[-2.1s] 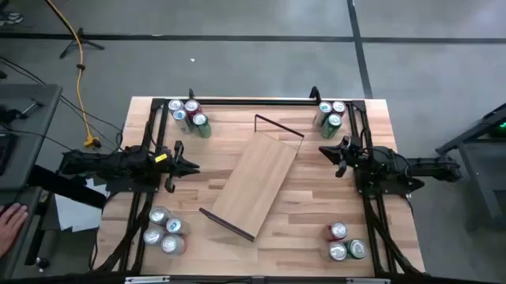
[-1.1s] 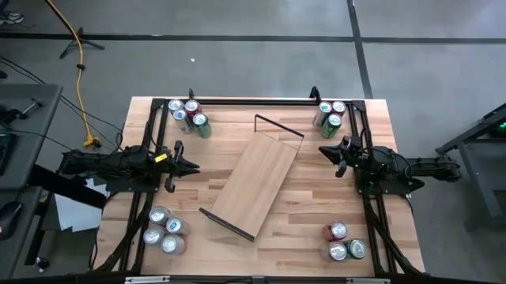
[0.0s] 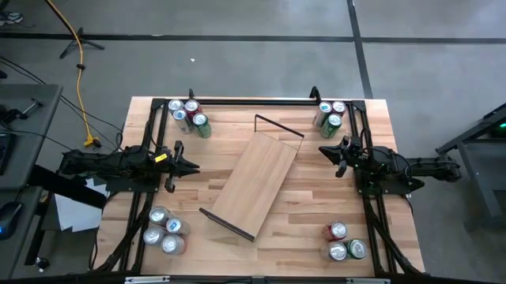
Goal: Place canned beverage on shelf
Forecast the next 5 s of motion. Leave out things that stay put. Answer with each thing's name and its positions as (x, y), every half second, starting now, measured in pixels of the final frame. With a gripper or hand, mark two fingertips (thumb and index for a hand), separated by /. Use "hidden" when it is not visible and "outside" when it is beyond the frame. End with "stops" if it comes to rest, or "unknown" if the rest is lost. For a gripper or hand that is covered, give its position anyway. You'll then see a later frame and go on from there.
robot's right gripper: (319, 148)/(319, 148) (319, 148)/(319, 148) (319, 148)/(319, 148) (319, 148)/(319, 148) (319, 148)/(319, 148) (319, 148)/(319, 148) (319, 147)/(319, 147) (338, 120)/(338, 120) (322, 116)/(333, 115) (326, 119)/(343, 119) (328, 121)/(344, 117)

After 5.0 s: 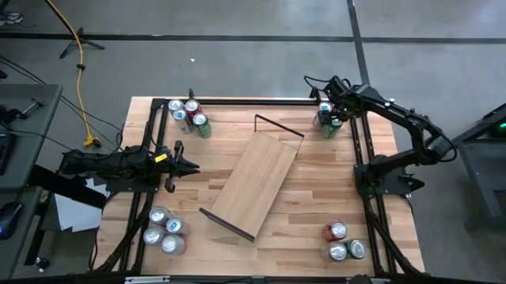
green beverage can: (331, 126) (333, 129) (332, 139) (315, 166) (287, 159) (276, 155) (276, 148) (273, 146) stops
robot's right gripper: (327, 121)/(343, 118) (325, 127)/(340, 122) (327, 139)/(339, 133) (316, 172)/(322, 162) (288, 164)/(286, 149) (283, 159)/(277, 145) (279, 151)/(276, 137) (278, 152)/(274, 137) stops

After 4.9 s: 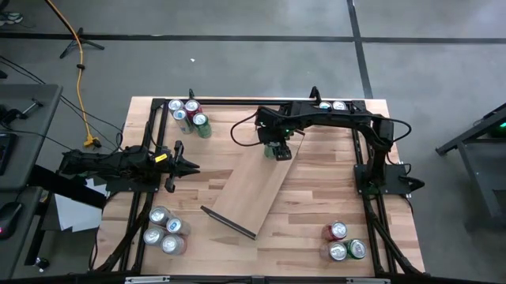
robot's right gripper: (275, 152)/(272, 137) (274, 154)/(271, 135) (275, 153)/(272, 134) (274, 149)/(271, 129) (270, 142)/(269, 121) (282, 152)/(282, 134) (291, 139)/(294, 119) (297, 153)/(304, 136) (294, 155)/(300, 140) (295, 152)/(299, 142) (294, 146)/(295, 146)

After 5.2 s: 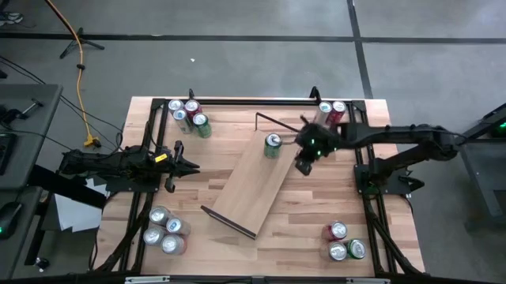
green beverage can: (272, 146) (272, 146) (272, 146) (272, 146) (271, 145) (269, 141) (266, 137) (263, 133) (260, 131) (256, 129) (254, 128)
robot's right gripper: (295, 160)/(295, 160) (284, 154)/(284, 153) (284, 157)/(284, 157) (281, 151)/(281, 151) (280, 148)/(280, 148) (277, 152)/(277, 152) (273, 140)/(273, 140) (273, 133)/(273, 133) (264, 132)/(264, 132) (262, 133)/(262, 133) (276, 131)/(276, 131)

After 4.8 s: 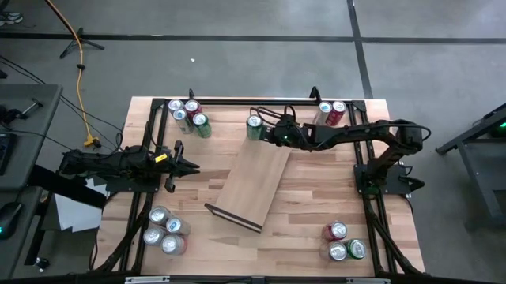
human hand: outside outside outside outside outside outside outside (164, 282)/(159, 273) (168, 280)/(165, 266) (171, 280)/(168, 266) (170, 282)/(165, 270)
robot's left gripper: (199, 169)/(199, 169) (199, 168)/(199, 168) (199, 164)/(199, 164) (179, 143)/(179, 143) (191, 121)/(192, 126) (202, 106)/(212, 112) (197, 110)/(206, 119) (199, 109)/(199, 122) (199, 112)/(195, 124) (204, 113)/(202, 125) (203, 110)/(202, 119)
robot's right gripper: (265, 135)/(265, 135) (290, 123)/(290, 123) (294, 121)/(297, 117) (293, 112)/(301, 103) (294, 110)/(303, 102) (296, 118)/(305, 110) (298, 124)/(307, 115) stops

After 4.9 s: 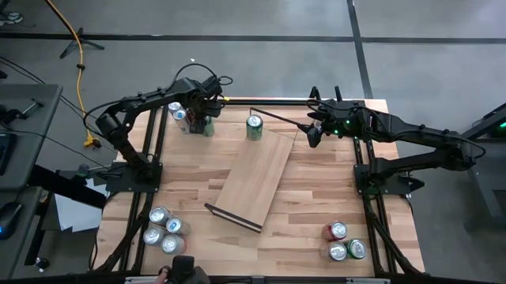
green beverage can: (206, 125) (210, 125) (223, 139) (236, 152) (244, 160) (244, 160) (244, 160) (244, 160) (244, 160) (246, 158) (250, 153)
robot's left gripper: (203, 114)/(202, 122) (207, 117)/(206, 127) (233, 149)/(230, 158) (246, 148)/(240, 159) (245, 146)/(239, 161) (238, 128)/(235, 146) (227, 103)/(233, 121) (217, 129)/(223, 141) (227, 166)/(227, 166) (236, 166)/(236, 166) (238, 152)/(238, 152)

